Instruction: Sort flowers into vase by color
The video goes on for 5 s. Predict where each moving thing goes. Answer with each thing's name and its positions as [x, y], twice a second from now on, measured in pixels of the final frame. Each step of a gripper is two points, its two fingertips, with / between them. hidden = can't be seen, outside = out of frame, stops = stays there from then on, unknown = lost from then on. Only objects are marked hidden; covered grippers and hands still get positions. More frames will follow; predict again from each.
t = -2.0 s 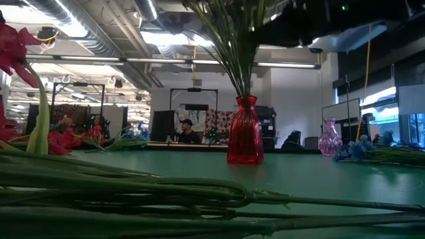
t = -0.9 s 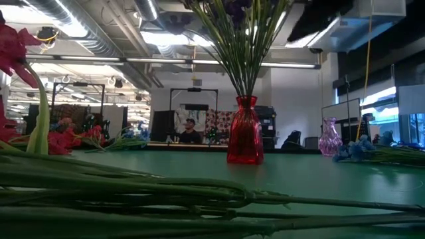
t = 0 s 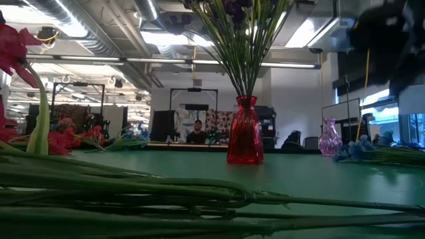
small blue flower bunch: [379, 152] [379, 152] [382, 151] [335, 70] [313, 43] [312, 54] [313, 60] [315, 75] [318, 89] [319, 93] [319, 93]
right gripper: [364, 85]/[393, 94] [383, 147]/[410, 151] [400, 150]/[409, 151] [336, 71]/[343, 73] [310, 39]/[317, 40] [307, 50]/[313, 51] [308, 54]/[314, 56] [310, 66]/[317, 67] [314, 70]/[323, 69] [323, 57]/[327, 46] [320, 30]/[335, 36]

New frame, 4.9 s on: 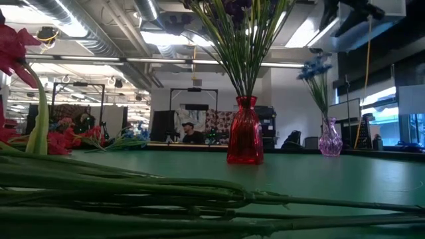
left gripper: outside outside [82, 54]/[98, 5] [80, 63]/[104, 19] [84, 55]/[108, 15] [94, 36]/[116, 6] [115, 21]/[124, 0] [132, 48]/[142, 39] [124, 88]/[141, 86] [115, 123]/[133, 121] [114, 143]/[128, 142]
right gripper: [320, 31]/[335, 37] [321, 26]/[336, 33] [323, 23]/[338, 30] [324, 16]/[338, 24] [324, 7]/[338, 14] [322, 5]/[339, 5] [321, 3]/[340, 0] [321, 1]/[340, 0] outside outside outside

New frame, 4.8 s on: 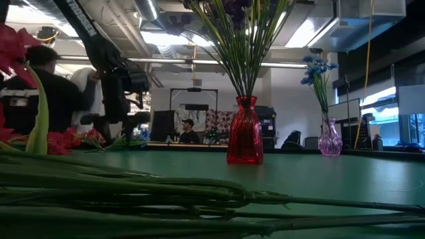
small blue flower bunch: [124, 141] [122, 138] [126, 70] hidden hidden hidden hidden hidden hidden hidden hidden
left gripper: [110, 144]/[128, 143] [120, 141]/[129, 140] [126, 76]/[132, 75] outside outside outside outside outside outside outside outside

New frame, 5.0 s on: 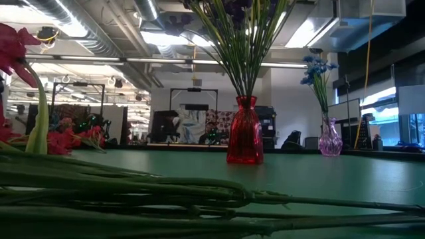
small blue flower bunch: hidden hidden hidden [346, 52] [347, 60] [344, 72] [338, 82] [336, 85] [337, 88] [337, 90] [338, 93]
right gripper: outside outside outside [338, 61]/[343, 65] [338, 71]/[343, 75] [335, 82]/[340, 86] [333, 89]/[339, 93] [333, 90]/[339, 94] [333, 89]/[340, 94] [331, 86]/[342, 92] [330, 82]/[343, 91]

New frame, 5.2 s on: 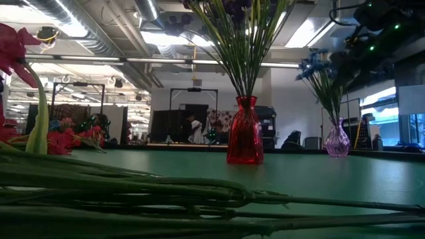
left gripper: outside outside outside outside [68, 42]/[80, 31] [13, 78]/[37, 77] outside outside outside outside outside
right gripper: [329, 81]/[344, 90] [332, 68]/[349, 80] [343, 48]/[363, 60] [362, 29]/[383, 40] [382, 13]/[402, 24] [382, 13]/[402, 24] [376, 6]/[391, 19] [373, 4]/[387, 17] [373, 5]/[388, 18] [373, 5]/[388, 18] outside

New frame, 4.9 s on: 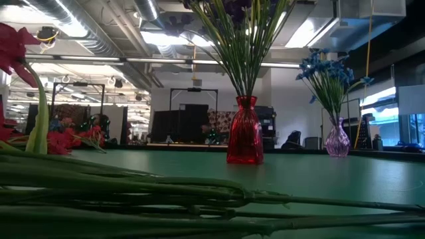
long stem with large blue blossoms: hidden [157, 73] [174, 95] [203, 131] [222, 133] [226, 131] stops
right gripper: outside outside outside [216, 54]/[321, 50] outside [369, 11]/[377, 17] [357, 11]/[364, 19] [357, 5]/[363, 10] [359, 0]/[365, 3] outside outside

